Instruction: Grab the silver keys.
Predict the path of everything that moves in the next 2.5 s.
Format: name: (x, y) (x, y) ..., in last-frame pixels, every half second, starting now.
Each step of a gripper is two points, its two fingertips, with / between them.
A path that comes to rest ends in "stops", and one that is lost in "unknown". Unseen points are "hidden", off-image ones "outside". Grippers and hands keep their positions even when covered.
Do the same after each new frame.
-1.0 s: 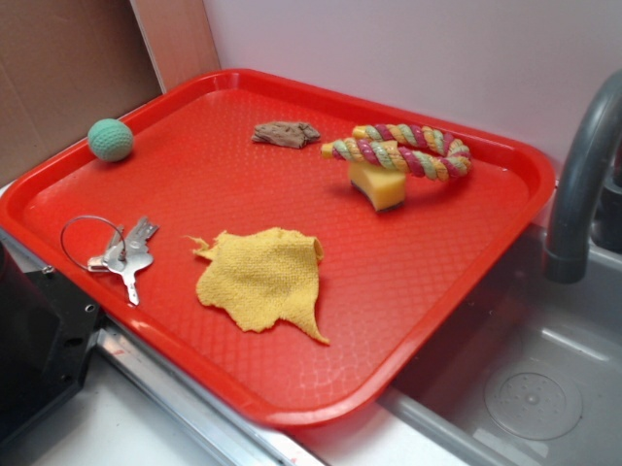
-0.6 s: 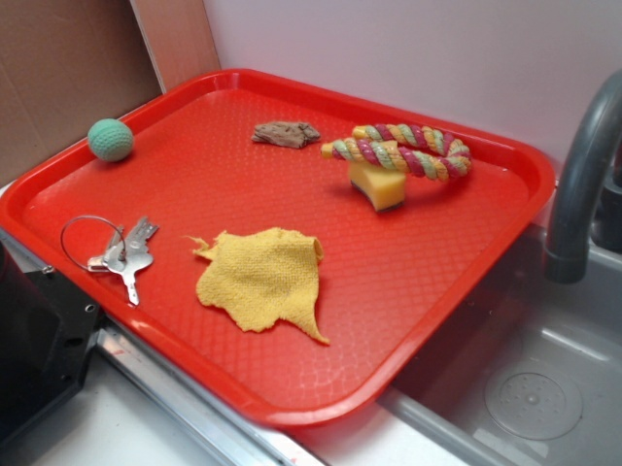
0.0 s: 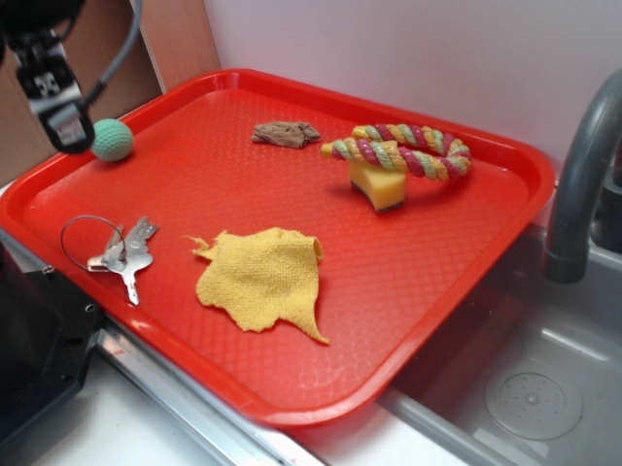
silver keys on a ring: (121, 253) (121, 253) (121, 254) (121, 255) (101, 201) (81, 148)
black robot gripper: (76, 150)/(66, 122) (119, 258)/(107, 223) (119, 284)/(109, 248) (110, 276)/(103, 256) (101, 189)/(93, 178) (94, 109)/(85, 101)

